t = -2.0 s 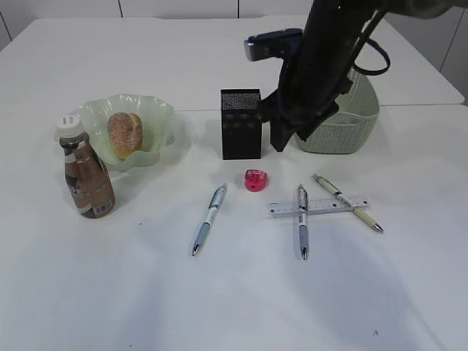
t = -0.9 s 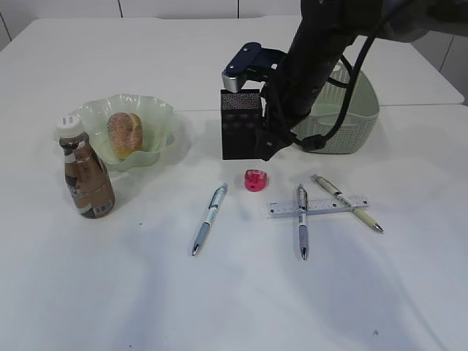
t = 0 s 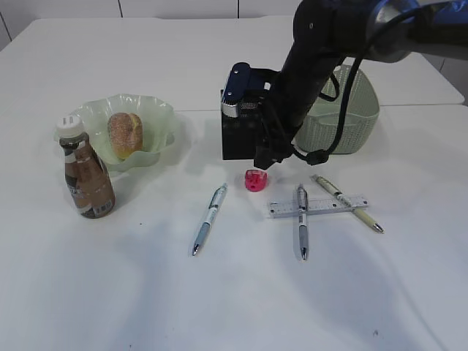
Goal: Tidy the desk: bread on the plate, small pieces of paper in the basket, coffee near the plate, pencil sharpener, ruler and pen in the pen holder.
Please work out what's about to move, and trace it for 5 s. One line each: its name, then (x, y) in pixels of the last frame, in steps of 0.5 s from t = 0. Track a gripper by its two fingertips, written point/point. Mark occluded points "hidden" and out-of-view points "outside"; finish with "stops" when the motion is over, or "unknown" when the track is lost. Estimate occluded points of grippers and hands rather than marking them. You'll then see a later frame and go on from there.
robot's right gripper: (260, 166)/(263, 142) (256, 174)/(259, 151) (252, 182)/(255, 160) (250, 185)/(252, 162) (249, 184)/(252, 162) (246, 185)/(249, 163) (248, 184)/(251, 162) (251, 189)/(253, 166) (251, 191)/(253, 168) stops

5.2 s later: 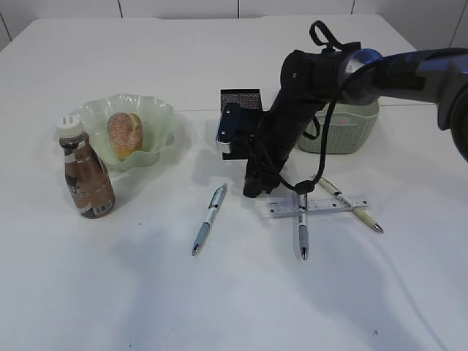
pink pencil sharpener: hidden hidden (256, 181) (260, 188) (248, 165) (244, 142) (238, 126) (235, 104) (234, 81) (239, 69) (241, 87)
robot's right gripper: (249, 194)/(251, 172) (250, 193)/(251, 175) (250, 192)/(251, 176) (253, 196)/(254, 181) (238, 167)/(243, 154) (230, 147)/(242, 137) (225, 137)/(238, 129) (217, 98)/(232, 90) (220, 80)/(234, 70) (228, 66)/(242, 55) (230, 84)/(244, 73)

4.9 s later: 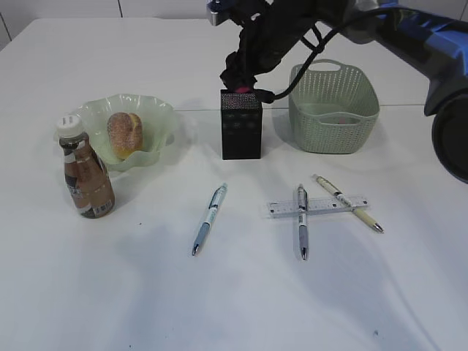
pink pencil sharpener: (241, 86) (240, 92) (240, 95) (239, 94) (239, 94) (238, 93) hidden hidden hidden hidden hidden
robot's right gripper: (230, 85)/(244, 74) (227, 94)/(241, 84) (228, 95)/(242, 84) (228, 94)/(242, 83) (227, 94)/(242, 83) (226, 93)/(243, 84) (226, 105)/(244, 97) (226, 106)/(245, 98) (226, 105)/(247, 97) (225, 97)/(246, 88) (232, 70)/(255, 62)

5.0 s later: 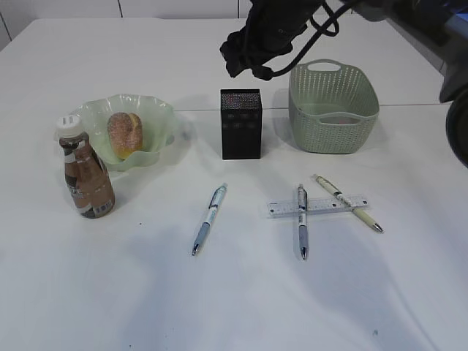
robot's right gripper: (232, 70)/(255, 62) (245, 33)/(271, 23) outside outside (295, 8)/(330, 4) (327, 94)/(354, 78) (338, 98)/(359, 76) (338, 110)/(345, 83) (323, 140)/(326, 115) (318, 147)/(322, 123) (323, 160)/(319, 136)

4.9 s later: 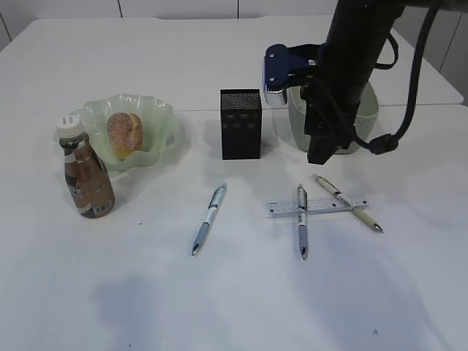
robot's right gripper: (316, 159)/(312, 135) (337, 166)/(335, 144) (329, 167)/(329, 145) (328, 167)/(328, 145) (329, 175)/(331, 148) (334, 186)/(328, 161) (334, 204)/(324, 180) (334, 210)/(323, 186) (329, 210)/(319, 186) (327, 218)/(318, 194) (326, 219)/(317, 196)

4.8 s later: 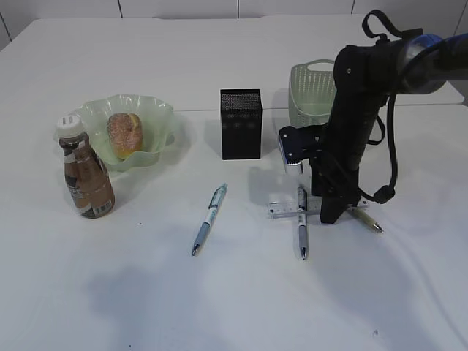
clear plastic ruler: (317, 206) (317, 206) (317, 206) (317, 206) (317, 206) (317, 206) (317, 206) (317, 206) (318, 202) (315, 191) (309, 158)
robot's right gripper: (327, 220)/(318, 196) (326, 219)/(317, 196) (326, 219)/(317, 196) (325, 219)/(317, 196) (323, 220)/(315, 196) (321, 221)/(313, 197) (320, 220)/(312, 197) (321, 218)/(314, 199) (320, 215)/(315, 202) (317, 198)/(312, 186) (306, 171)/(307, 159)

